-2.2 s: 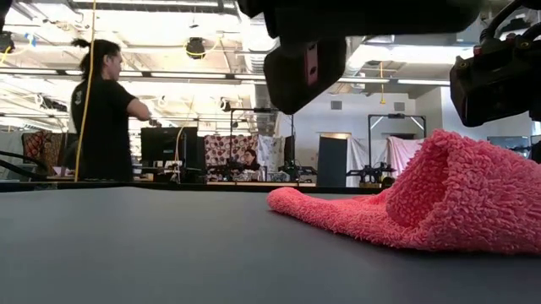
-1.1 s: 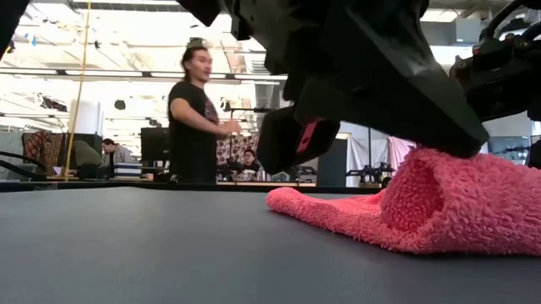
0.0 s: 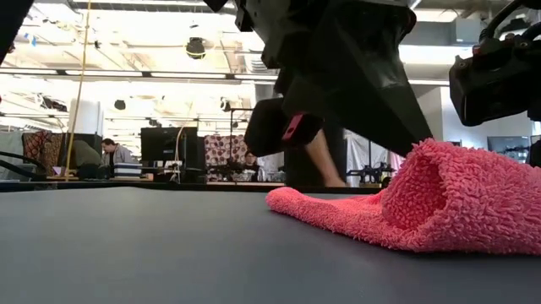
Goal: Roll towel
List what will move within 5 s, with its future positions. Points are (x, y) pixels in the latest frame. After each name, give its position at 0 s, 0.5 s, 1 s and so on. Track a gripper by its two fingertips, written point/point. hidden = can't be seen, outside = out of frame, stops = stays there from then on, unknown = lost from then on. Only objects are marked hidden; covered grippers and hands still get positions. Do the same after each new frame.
pink towel: (441, 207) (443, 220) (442, 227) (439, 228) stops
robot's left gripper: (428, 151)/(428, 151) (479, 218)/(479, 218) (416, 289)/(416, 289) (447, 254)/(447, 254) (445, 254)/(445, 254) (440, 255)/(440, 255) (432, 258)/(432, 258) (429, 257)/(429, 257) (419, 256)/(419, 256) (423, 254)/(423, 254) (424, 254)/(424, 254)

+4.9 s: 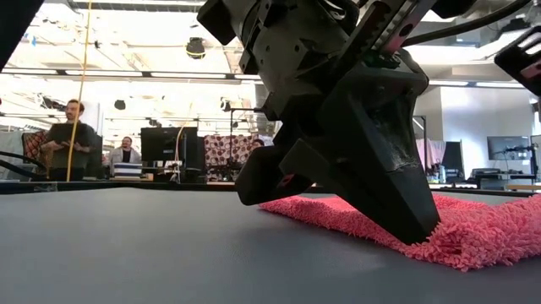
pink towel: (435, 227) (435, 227) (435, 227) (435, 227) (435, 225) (430, 221) (425, 217) (423, 207) (423, 207) (421, 209) (417, 214)
robot's left gripper: (424, 254)/(424, 254) (424, 253)/(424, 253) (429, 251)/(429, 251) (431, 250)/(431, 250) (431, 250)/(431, 250) (432, 250)/(432, 250) (441, 243)/(441, 243) (525, 75)/(525, 75) (533, 75)/(533, 75) (502, 109)/(502, 109) (459, 216)/(459, 216)
robot's right gripper: outside outside outside outside outside (512, 200)/(509, 200) (511, 211)/(508, 211) (509, 227)/(507, 227) (511, 231)/(508, 230) stops

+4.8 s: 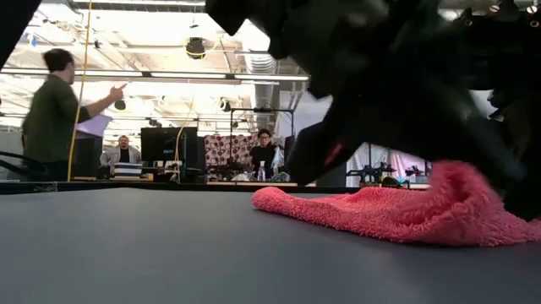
robot's left gripper: (509, 186)/(509, 186) (442, 227)/(442, 227) (438, 230)/(438, 230) (416, 241)/(416, 241) (417, 240)/(417, 240) (431, 232)/(431, 232) (430, 230)/(430, 230) (434, 227)/(434, 227) (438, 225)/(438, 225) stops
robot's right gripper: (512, 233)/(510, 233) (510, 231)/(508, 231) (510, 214)/(497, 217) (539, 178)/(520, 183) outside outside outside outside outside/(502, 179) outside/(503, 171) outside

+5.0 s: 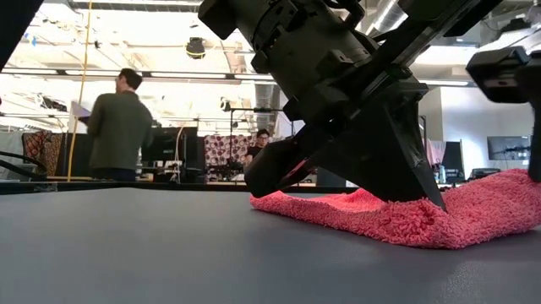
pink towel: (420, 212) (413, 213) (405, 215) (397, 216) (397, 215) (397, 213) stops
robot's left gripper: (440, 225)/(440, 225) (440, 225)/(440, 225) (441, 225)/(441, 225) (448, 222)/(448, 222) (446, 222)/(446, 222) (463, 210)/(463, 210) (506, 152)/(506, 152) (483, 151)/(483, 151) (455, 168)/(508, 141) (424, 120)/(462, 103) (439, 194)/(478, 193)
robot's right gripper: outside outside/(513, 197) (534, 220)/(486, 203) outside/(491, 245) (501, 235)/(495, 232) (527, 247)/(517, 243) (530, 248)/(521, 245) (528, 250)/(520, 247) (531, 251)/(519, 247) (528, 251)/(517, 247) (520, 251)/(510, 247)

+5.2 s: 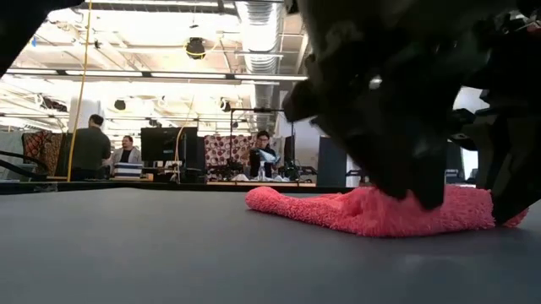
pink towel: (394, 210) (394, 207) (394, 207) (395, 209) (397, 216) (397, 213) (396, 211) (396, 210) (396, 212) (397, 215) (407, 217)
robot's left gripper: (407, 198)/(436, 202) (412, 172)/(443, 172) (383, 172)/(400, 173) (413, 184)/(433, 179) (392, 228)/(415, 230) (393, 214)/(420, 214) (436, 176)/(468, 171) (429, 162)/(454, 159) (419, 199)/(443, 198) (417, 255)/(447, 260) (415, 257)/(433, 260)
robot's right gripper: (522, 251)/(511, 247) (516, 250)/(506, 246) (516, 250)/(507, 246) (521, 251)/(511, 247) (524, 251)/(514, 248) (525, 252)/(515, 248) (526, 252)/(515, 249) (526, 252)/(515, 249) (525, 252)/(515, 248) (524, 252)/(514, 248) (535, 253)/(526, 251)

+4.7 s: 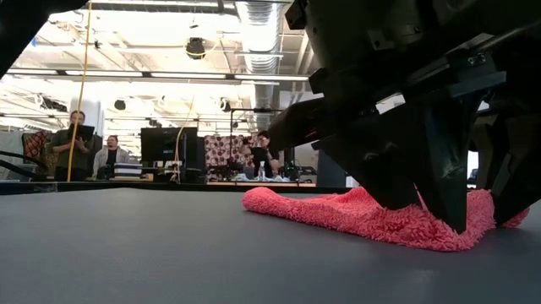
pink towel: (397, 216) (414, 217) (438, 219) (456, 218) (464, 216) (461, 217) (448, 223) (443, 225) stops
robot's left gripper: (411, 257)/(441, 262) (431, 258)/(433, 258) (505, 270)/(506, 270) outside (495, 212)/(495, 212) (480, 237)/(480, 237) (451, 265)/(451, 265) (454, 260)/(454, 260) (459, 256)/(459, 256) (467, 256)/(467, 256) (463, 257)/(463, 257)
robot's right gripper: (524, 252)/(514, 248) outside/(538, 233) outside outside outside outside outside outside outside/(532, 64) outside outside

